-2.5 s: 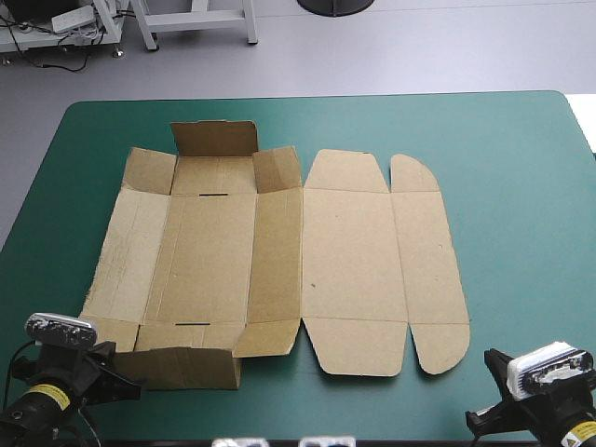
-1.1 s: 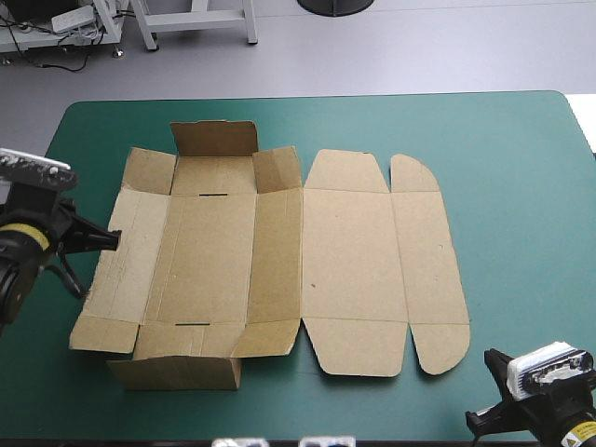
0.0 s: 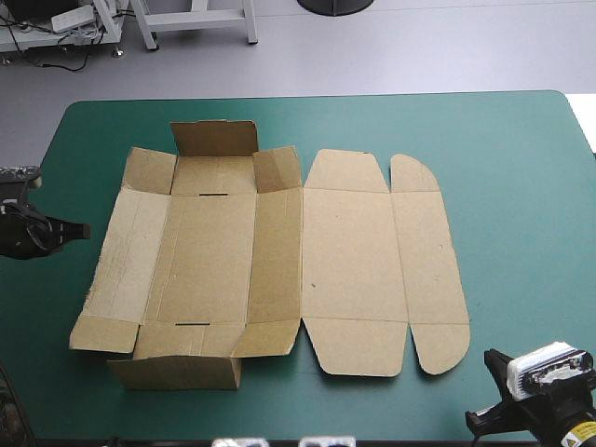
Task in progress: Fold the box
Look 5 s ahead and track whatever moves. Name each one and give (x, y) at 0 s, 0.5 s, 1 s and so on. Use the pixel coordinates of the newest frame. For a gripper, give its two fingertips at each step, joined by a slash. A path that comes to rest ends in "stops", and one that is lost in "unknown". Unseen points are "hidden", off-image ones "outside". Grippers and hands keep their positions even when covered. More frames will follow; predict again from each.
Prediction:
brown cardboard box: (271, 262) (271, 262) (271, 262) (271, 262) (271, 262) (284, 259) (296, 257) (307, 257) (316, 261) (325, 265) (327, 273)
left gripper: (59, 245)/(57, 250) (87, 251)/(85, 261) (98, 253)/(95, 263) (113, 267)/(104, 267) (122, 277)/(115, 277) (139, 274)/(133, 276) (156, 272)/(151, 274) (168, 266)/(164, 269) (174, 255)/(170, 256) (179, 243)/(176, 244) (190, 220)/(186, 219)

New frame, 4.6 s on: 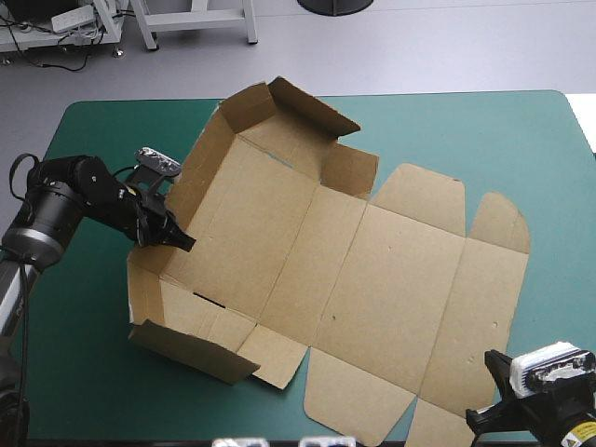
brown cardboard box: (327, 265) (329, 277) (342, 291) (346, 297) (321, 305) (329, 307) (332, 307) stops
left gripper: (181, 240)/(177, 241) (196, 217)/(192, 216) (222, 206)/(220, 203) (244, 203)/(242, 198) (259, 199)/(258, 195) (270, 196)/(269, 191) (273, 194)/(272, 189) (276, 196)/(275, 191) stops
right gripper: (485, 353)/(492, 349) (485, 353)/(492, 349) (486, 351)/(492, 348) (488, 346)/(495, 342) (495, 343)/(502, 340) (533, 327)/(541, 323) (541, 273)/(548, 269) (525, 199)/(528, 194) (509, 125)/(509, 119) (482, 157)/(482, 151) (473, 187)/(473, 182)

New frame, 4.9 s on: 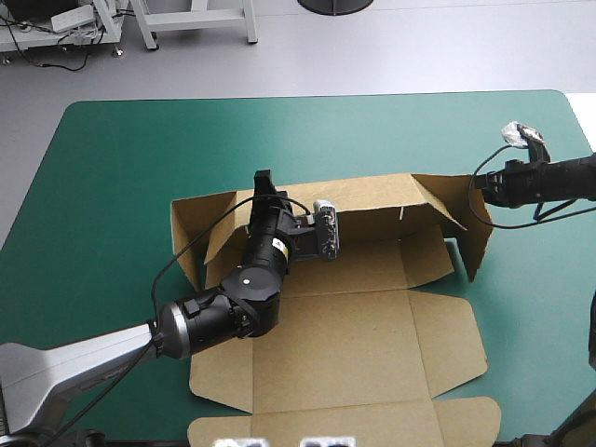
right gripper: (473, 184)/(473, 179) (473, 195)/(473, 190) (464, 221)/(464, 216) (458, 237)/(458, 232) (450, 252)/(450, 246) (441, 261)/(440, 255) (430, 267)/(429, 260) (419, 272)/(419, 265) (412, 260)/(415, 252) (405, 245)/(412, 234) (398, 229)/(410, 216)

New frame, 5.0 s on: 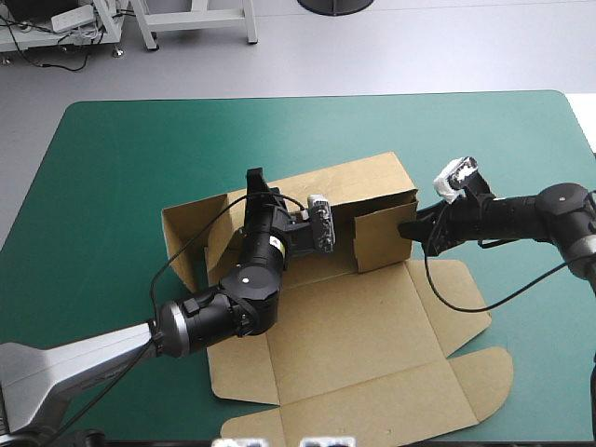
brown cardboard box: (332, 302) (333, 293) (334, 288) (333, 291) (335, 292) (337, 294) (340, 296) (338, 294) (342, 297) (351, 300) (361, 300)
left gripper: (274, 195)/(273, 189) (271, 192)/(270, 186) (270, 191)/(269, 185) (273, 195)/(272, 187) (286, 204)/(285, 186) (309, 213)/(309, 193) (346, 221)/(349, 210) (370, 230)/(374, 224) (243, 167)/(231, 159) (141, 141)/(123, 131) (146, 162)/(132, 151)
right gripper: (399, 230)/(410, 217) (395, 214)/(406, 200) (391, 205)/(404, 194) (395, 195)/(403, 191) (393, 195)/(401, 192) (392, 196)/(400, 193) (391, 196)/(400, 193) (392, 195)/(400, 193) (409, 207)/(417, 205) (435, 219)/(442, 218) (433, 221)/(439, 219)

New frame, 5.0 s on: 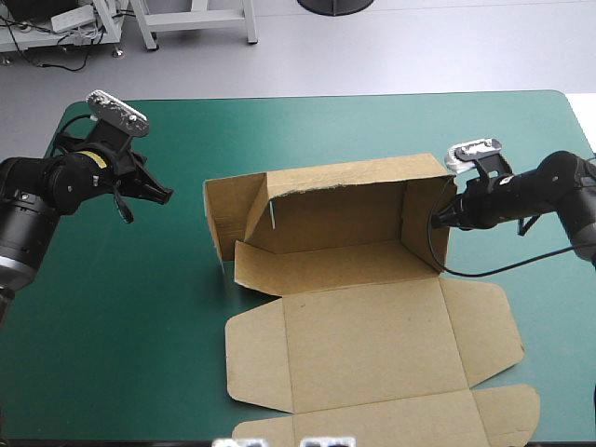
brown cardboard box: (361, 300) (365, 282) (368, 285) (368, 283) (367, 281) (367, 280) (367, 280) (367, 281) (367, 282) (364, 266) (378, 197)
left gripper: (147, 164)/(133, 153) (149, 172)/(140, 163) (149, 174)/(141, 166) (149, 180)/(143, 173) (149, 187)/(144, 182) (155, 192)/(151, 186) (161, 193)/(158, 188) (164, 194)/(160, 188) (165, 194)/(161, 188) (161, 175)/(157, 169) (155, 140)/(152, 135)
right gripper: (432, 221)/(439, 219) (409, 168)/(417, 170) (407, 180)/(417, 180) (416, 164)/(427, 166) (427, 141)/(440, 147) (436, 156)/(448, 165) (427, 174)/(438, 187) (418, 183)/(428, 191) (412, 192)/(421, 191) (411, 173)/(419, 173) (452, 103)/(459, 103)

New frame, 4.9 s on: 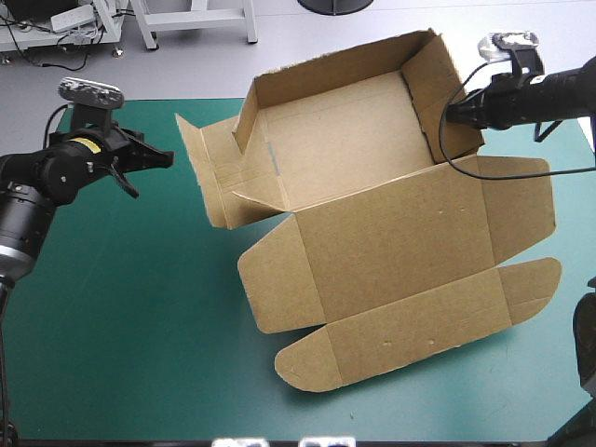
brown cardboard box: (376, 203) (382, 180) (375, 176) (374, 175) (379, 172) (385, 168) (379, 165) (370, 171) (355, 185) (339, 192) (327, 190)
left gripper: (143, 140)/(140, 134) (186, 142)/(184, 136) (201, 141)/(200, 135) (213, 141)/(212, 135) (217, 138)/(216, 133) (218, 133)/(217, 126) (219, 131)/(217, 124) (219, 129)/(218, 121) (222, 133)/(221, 125) (217, 133)/(216, 125) (208, 128)/(207, 120)
right gripper: (445, 113)/(452, 113) (471, 76)/(478, 78) (471, 73)/(478, 75) (469, 72)/(476, 74) (469, 73)/(476, 75) (469, 73)/(477, 75) (465, 71)/(473, 73) (451, 77)/(459, 79) (415, 93)/(423, 94) (387, 102)/(394, 102) (374, 104)/(381, 104)

